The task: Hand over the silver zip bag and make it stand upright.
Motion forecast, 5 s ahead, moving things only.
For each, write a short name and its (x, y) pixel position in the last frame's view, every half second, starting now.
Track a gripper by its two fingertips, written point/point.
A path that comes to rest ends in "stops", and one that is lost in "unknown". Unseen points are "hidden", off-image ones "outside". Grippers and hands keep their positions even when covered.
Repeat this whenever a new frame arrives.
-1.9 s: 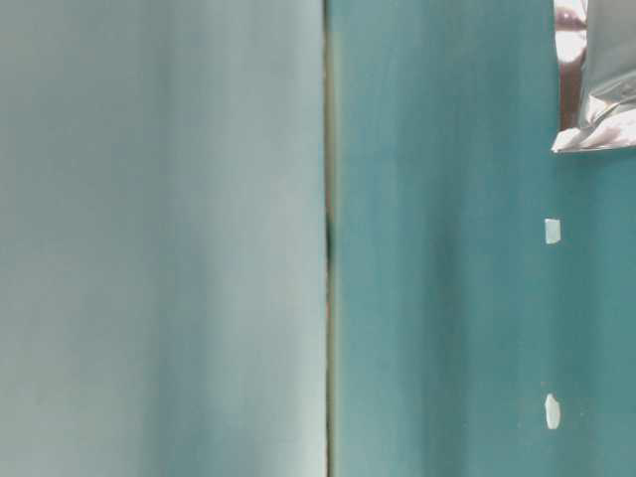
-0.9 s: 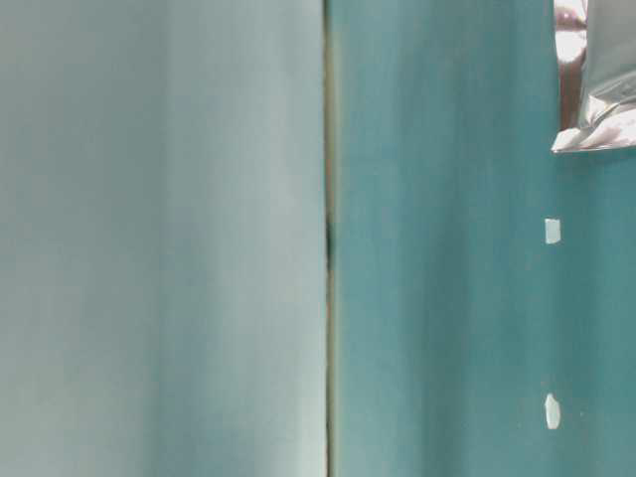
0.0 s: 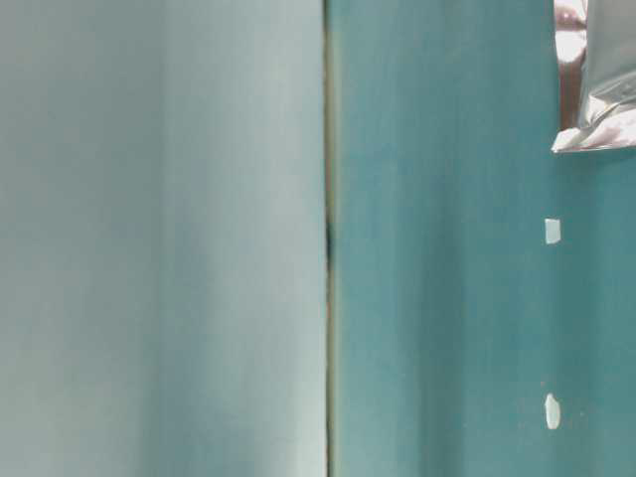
silver zip bag: (599, 72) (599, 72) (599, 72) (599, 72) (599, 72) (599, 72) (599, 72) (597, 72) (595, 62) (571, 40) (485, 49)

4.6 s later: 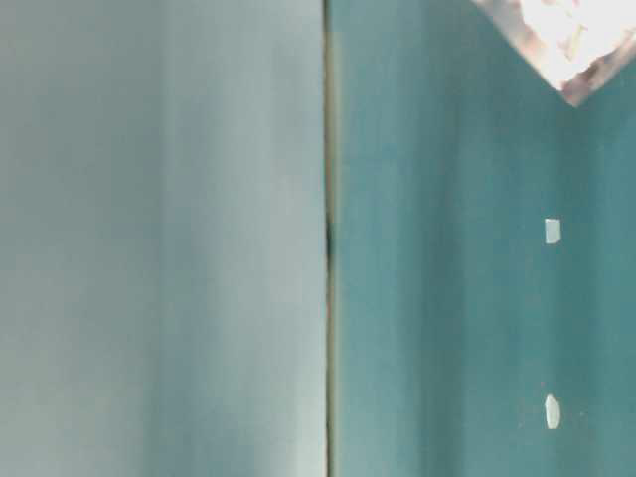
silver zip bag: (566, 36) (470, 52) (373, 68) (341, 108) (348, 161) (356, 214) (367, 211) (376, 210) (376, 211) stops
left gripper: outside outside (213, 9)/(213, 11) (219, 57)/(219, 59) (228, 135)/(228, 136) (238, 211)/(238, 211) (254, 211)/(254, 211) (267, 212)/(267, 212) (267, 215)/(267, 215) (268, 227)/(268, 227) (271, 227)/(271, 227)
right gripper: outside outside outside outside outside outside outside outside outside (314, 448)/(316, 457) (430, 333)/(415, 335)

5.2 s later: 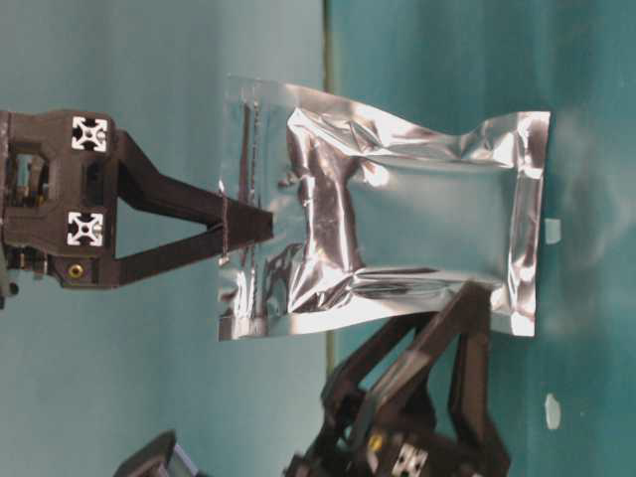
silver zip bag: (378, 215) (380, 215) (383, 216) (383, 216) (381, 214) (377, 213) (375, 215) (375, 222) (376, 237) stops
left gripper: (272, 226)/(272, 226) (276, 226)/(276, 226) (280, 226)/(280, 226) (281, 226)/(281, 226) (284, 226)/(281, 223) (287, 231)/(277, 220) (239, 222)/(230, 209) (107, 189)/(108, 182) (71, 179)/(77, 180) (80, 174)/(86, 176) (78, 182)/(84, 183)
right gripper: (479, 285)/(457, 283) (484, 248)/(467, 251) (489, 212)/(477, 218) (487, 205)/(484, 208) (488, 205)/(485, 208) (487, 207)/(484, 210) (487, 209)/(484, 212) (487, 214)/(484, 217) (489, 226)/(486, 229) stops

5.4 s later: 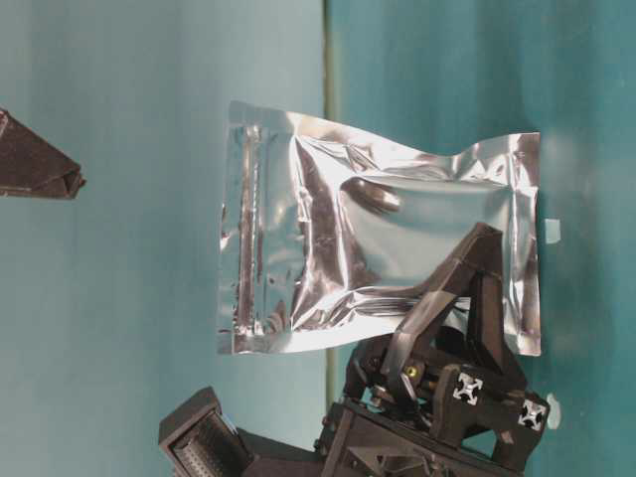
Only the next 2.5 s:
left gripper: (78, 181)/(84, 182) (79, 137)/(86, 145) (62, 79)/(75, 98) (56, 57)/(76, 80) stops

